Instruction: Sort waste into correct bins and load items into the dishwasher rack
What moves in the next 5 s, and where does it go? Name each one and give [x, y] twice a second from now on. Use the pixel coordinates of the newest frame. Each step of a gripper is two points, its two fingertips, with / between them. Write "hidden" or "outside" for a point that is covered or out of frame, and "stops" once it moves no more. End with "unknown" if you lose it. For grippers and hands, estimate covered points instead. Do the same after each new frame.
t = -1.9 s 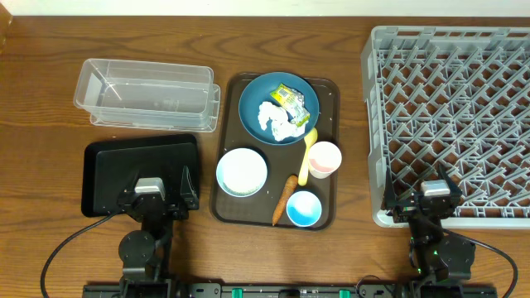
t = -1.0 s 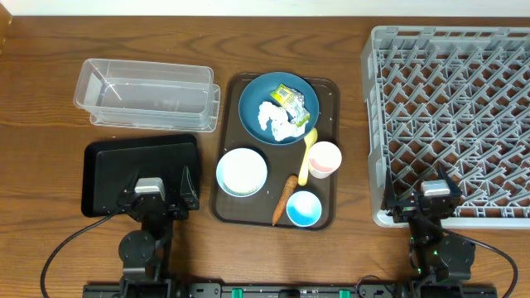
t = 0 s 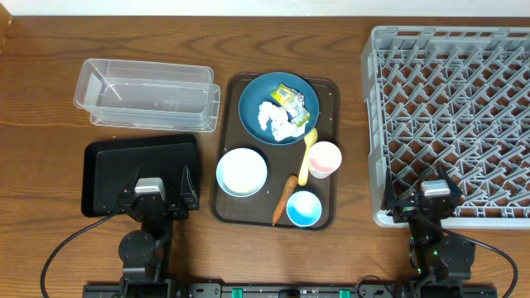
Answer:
blue plate: [279, 108] [279, 108] [279, 108] [279, 108] [279, 108] [279, 108] [279, 108] [279, 108] [276, 109] [267, 111] [267, 111]
yellow snack wrapper: [291, 103] [291, 103] [291, 103] [291, 103] [291, 103] [291, 103] [291, 103] [291, 103] [287, 103] [278, 102] [276, 101]
robot's left gripper: [141, 171]/[185, 168] [141, 171]/[185, 168] [141, 171]/[185, 168] [146, 175]/[188, 172] [155, 157]/[199, 155] [161, 136]/[204, 134] [225, 99]/[263, 105] [249, 106]/[284, 117] [249, 107]/[281, 117] [259, 113]/[269, 117] [249, 92]/[261, 96]
robot's right gripper: [387, 172]/[435, 166] [387, 171]/[435, 166] [387, 171]/[435, 166] [389, 173]/[436, 169] [399, 162]/[449, 159] [394, 166]/[441, 163] [394, 164]/[441, 162] [394, 164]/[441, 162] [394, 168]/[441, 166] stops

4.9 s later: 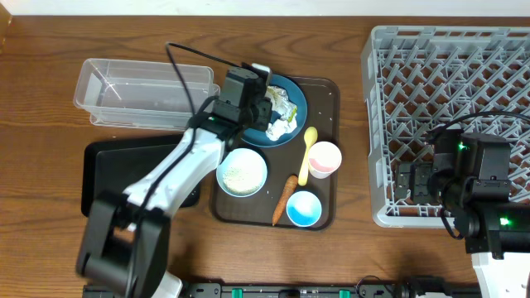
crumpled white tissue: [280, 128] [280, 128] [280, 128] [280, 128] [280, 128] [280, 128] [280, 127] [276, 118] [272, 107] hidden hidden
yellow snack wrapper: [276, 101] [276, 101] [276, 101] [276, 101] [276, 101] [277, 102] [279, 104] [277, 108] [275, 111] stops
robot's left gripper: [255, 97]/[266, 101] [182, 78]/[197, 78] [155, 82]/[186, 79] [210, 101]/[238, 104] [253, 125]/[278, 133] [260, 127]/[283, 135] [265, 130]/[280, 135] [272, 125]/[275, 126] [225, 101]/[229, 101] [161, 88]/[176, 86] [183, 89]/[206, 88]

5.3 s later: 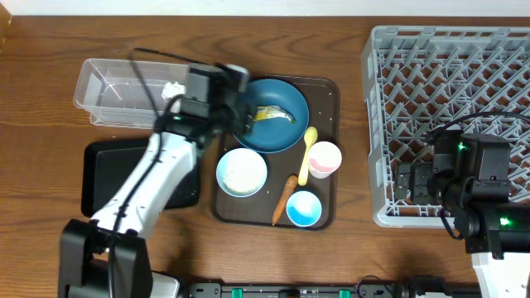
yellow snack wrapper: [272, 114] [272, 114] [273, 115] [274, 116] [272, 114] [263, 97] [226, 92] [190, 87] [183, 87] stops
robot's left gripper: [230, 102]/[256, 111] [257, 121]/[278, 143] [261, 111]/[281, 133] [264, 110]/[281, 129] [271, 116]/[275, 121] [250, 99]/[252, 101] [174, 83]/[177, 83] [153, 81]/[183, 86] [194, 106]/[231, 110] [268, 141]/[304, 147] [291, 156]/[325, 164]

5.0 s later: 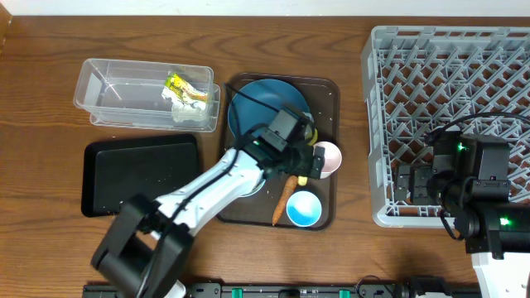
pink cup: [324, 159] [324, 165] [312, 154] [296, 131] [302, 136] [314, 133] [325, 130] [331, 124] [335, 123] [337, 121] [337, 119]
robot's left gripper: [291, 156]/[325, 164] [309, 162]/[318, 164] [300, 154]/[301, 154] [273, 123]/[273, 122] [287, 135]/[287, 135] [301, 130]/[302, 130] [312, 128]/[312, 128] [318, 126]/[318, 126] [319, 124]/[319, 124] stops
robot's right gripper: [393, 171]/[440, 169] [393, 172]/[440, 170] [394, 171]/[442, 170] [352, 166]/[384, 150] [336, 179]/[342, 141] [337, 173]/[341, 129] [337, 161]/[343, 115] [337, 156]/[344, 112] [336, 147]/[343, 105] [330, 144]/[336, 103] [332, 141]/[338, 103]

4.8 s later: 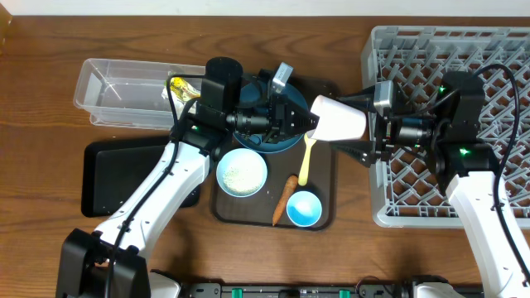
pink cup: [337, 119] [336, 118] [337, 114] [339, 114] [356, 111] [411, 120] [465, 132] [518, 149] hidden hidden hidden
robot's left gripper: [322, 122]/[322, 122] [321, 121]/[322, 121] [322, 117]/[323, 117] [315, 125]/[320, 122] [268, 139]/[278, 138] [209, 149]/[223, 147] [204, 152]/[218, 150] stops
robot's right gripper: [330, 143]/[336, 103] [333, 139]/[339, 104] [336, 134]/[340, 107] [336, 134]/[341, 109] [345, 123]/[360, 111] [389, 128]/[414, 124] [477, 140]/[507, 150] outside outside outside outside

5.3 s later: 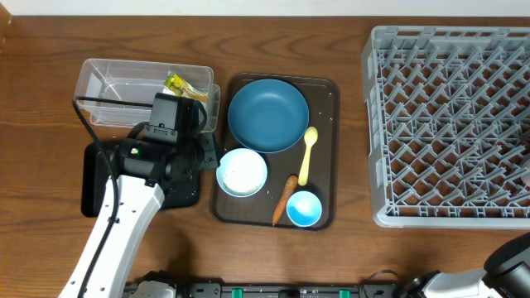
light blue cup: [304, 209] [304, 209] [304, 209] [304, 209] [304, 209] [304, 210] [303, 211] [295, 189] [293, 144] [298, 123] [301, 121]
robot's left gripper: [204, 152]/[218, 150] [204, 152]/[218, 150] [219, 158]/[236, 157] [257, 189]/[274, 193] [273, 198]/[288, 205] [277, 197]/[293, 204] [285, 207]/[295, 211] [285, 200]/[286, 201] [271, 125]/[272, 125] [282, 128]/[283, 128] [285, 122]/[285, 122]
robot's right gripper: outside [515, 151]/[520, 160] [424, 136]/[432, 141] [383, 149]/[398, 150] [365, 152]/[403, 149] [365, 152]/[403, 149] [365, 152]/[403, 149] [367, 150]/[406, 148] [342, 137]/[367, 125] [315, 141]/[317, 104] [311, 143]/[304, 106]

